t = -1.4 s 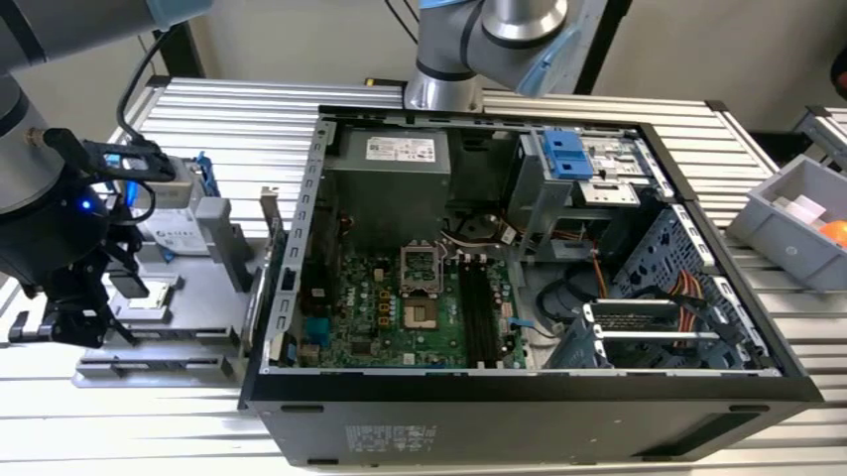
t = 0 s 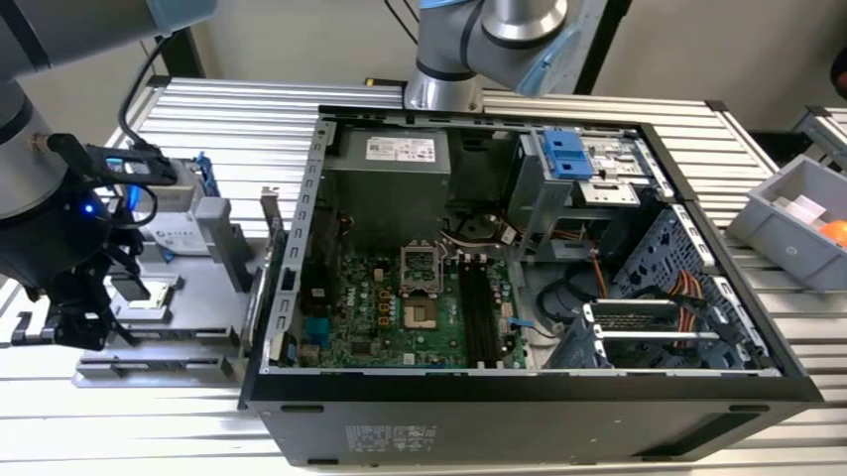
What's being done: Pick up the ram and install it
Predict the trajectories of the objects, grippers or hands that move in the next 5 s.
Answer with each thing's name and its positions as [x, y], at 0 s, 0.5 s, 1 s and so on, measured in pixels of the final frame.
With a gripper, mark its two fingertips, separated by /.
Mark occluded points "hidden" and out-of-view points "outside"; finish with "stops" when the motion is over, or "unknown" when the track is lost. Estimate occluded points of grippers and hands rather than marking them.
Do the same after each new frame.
gripper: [140, 277]/[107, 361] [140, 278]/[108, 362] [141, 279]/[109, 363] [142, 281]/[110, 365] [143, 283]/[111, 366] [144, 284]/[112, 367] [145, 286]/[113, 369] [145, 287]/[115, 370] [146, 289]/[116, 371] stops

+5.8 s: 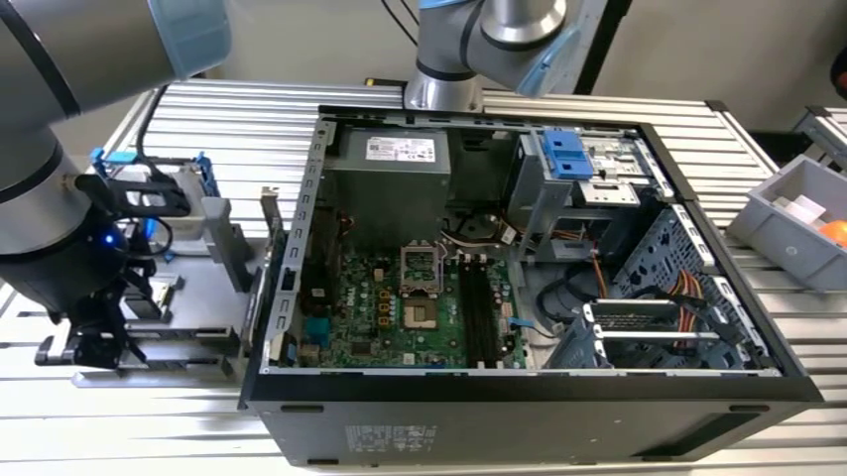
gripper: [152, 296]/[121, 378] [153, 299]/[122, 380] [155, 301]/[123, 383] [156, 304]/[125, 385] [158, 307]/[126, 387] [160, 310]/[128, 390] [161, 312]/[130, 392] [162, 314]/[131, 394] [163, 316]/[131, 396] stops

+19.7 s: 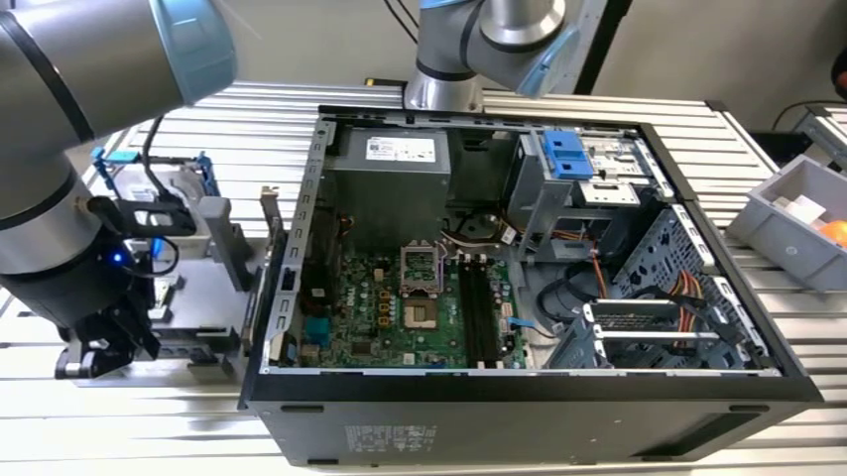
RAM stick: [142, 352] [141, 351] [139, 350] [137, 348] [136, 346] [134, 343] [133, 341] [131, 339] stops
gripper: [147, 355]/[147, 355] [146, 354]/[146, 354] [145, 353]/[145, 353] [143, 351]/[143, 351] [141, 349]/[141, 349] [140, 347]/[140, 347] [138, 345]/[138, 345] [136, 344]/[136, 344] stops

